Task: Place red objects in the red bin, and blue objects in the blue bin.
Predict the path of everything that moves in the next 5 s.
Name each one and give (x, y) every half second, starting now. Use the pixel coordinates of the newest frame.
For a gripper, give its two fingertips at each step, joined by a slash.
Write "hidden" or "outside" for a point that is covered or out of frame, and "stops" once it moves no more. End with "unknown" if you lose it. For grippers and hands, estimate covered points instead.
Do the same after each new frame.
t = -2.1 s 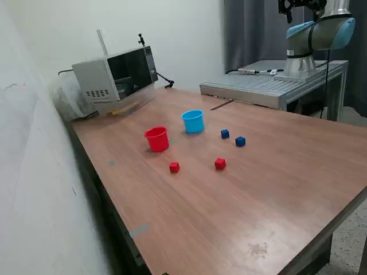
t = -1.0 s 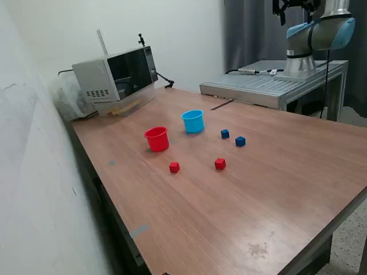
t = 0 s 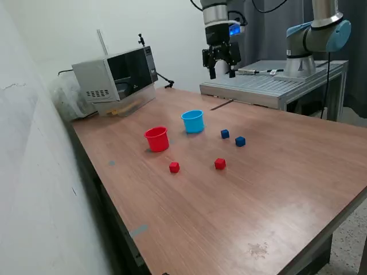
blue cube: (240, 142) (240, 142) (240, 142) (240, 142) (240, 142) (240, 141) (236, 136) (224, 114) (201, 108) (187, 108) hidden
gripper: (215, 79)/(233, 78) (239, 104)/(257, 105) (257, 126)/(279, 131) (232, 128)/(249, 134) (233, 131)/(250, 138) (234, 138)/(251, 145) (233, 141)/(233, 141) (221, 111)/(221, 111) (190, 100)/(190, 100) (184, 110)/(184, 110) (181, 104)/(186, 107)

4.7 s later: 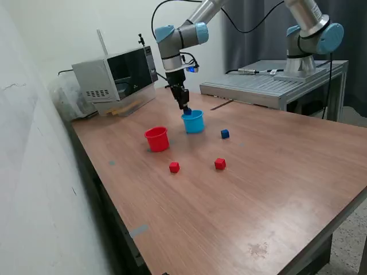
blue cube: (225, 134) (225, 134) (225, 134) (225, 134) (225, 134) (225, 134) (220, 127) (211, 116) (199, 107) (190, 102) hidden
gripper: (184, 110)/(184, 110) (183, 95)/(192, 100) (214, 89)/(225, 94) (222, 106)/(230, 111) (222, 123)/(230, 129) (219, 127)/(228, 134) (228, 134)/(228, 134) (220, 121)/(220, 121) (199, 106)/(199, 106) (193, 102)/(193, 102) (191, 104)/(195, 108)

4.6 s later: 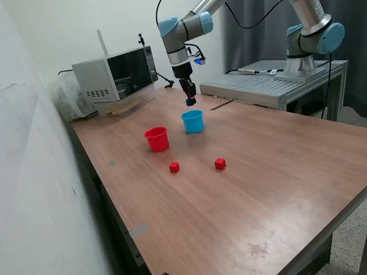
red cube: (220, 164) (220, 164) (220, 164) (220, 164) (220, 164) (220, 164) (220, 164) (220, 164) (220, 164) (215, 160) (188, 138)
gripper: (193, 103)/(193, 103) (189, 102)/(196, 108) (210, 99)/(226, 103) (221, 112)/(246, 111) (223, 142)/(251, 141) (219, 159)/(245, 159) (208, 158)/(233, 159) (208, 158)/(232, 159) (217, 162)/(226, 162) (220, 163)/(220, 163) (187, 128)/(187, 128)

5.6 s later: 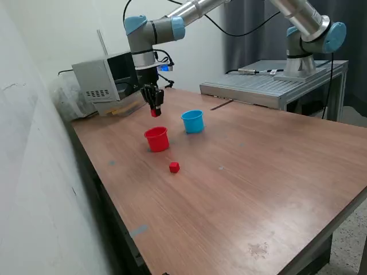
red cube: (155, 113) (156, 122) hidden hidden hidden hidden hidden hidden hidden hidden hidden
red cube: (174, 167) (174, 167) (174, 167) (174, 167) (174, 167) (174, 167) (174, 167) (174, 167) (174, 164) (164, 145) (156, 117)
gripper: (157, 114)/(157, 114) (157, 124)/(157, 124) (151, 118)/(163, 122) (164, 121)/(182, 124) (166, 135)/(188, 138) (169, 158)/(192, 160) (164, 160)/(186, 164) (165, 161)/(187, 165) (177, 167)/(177, 167) (164, 142)/(164, 142) (156, 114)/(156, 114)

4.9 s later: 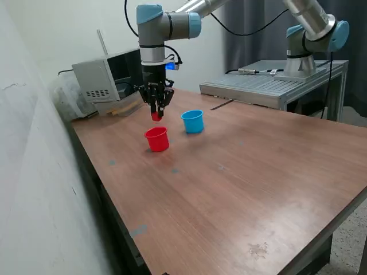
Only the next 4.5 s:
red cube: (157, 116) (156, 120) (156, 125) hidden hidden hidden hidden hidden hidden hidden
gripper: (158, 116)/(158, 116) (157, 121)/(157, 121) (155, 125)/(155, 125) (149, 107)/(164, 112) (220, 55)/(239, 56) (273, 41)/(294, 40) (280, 36)/(301, 34) (278, 32)/(300, 31) stops

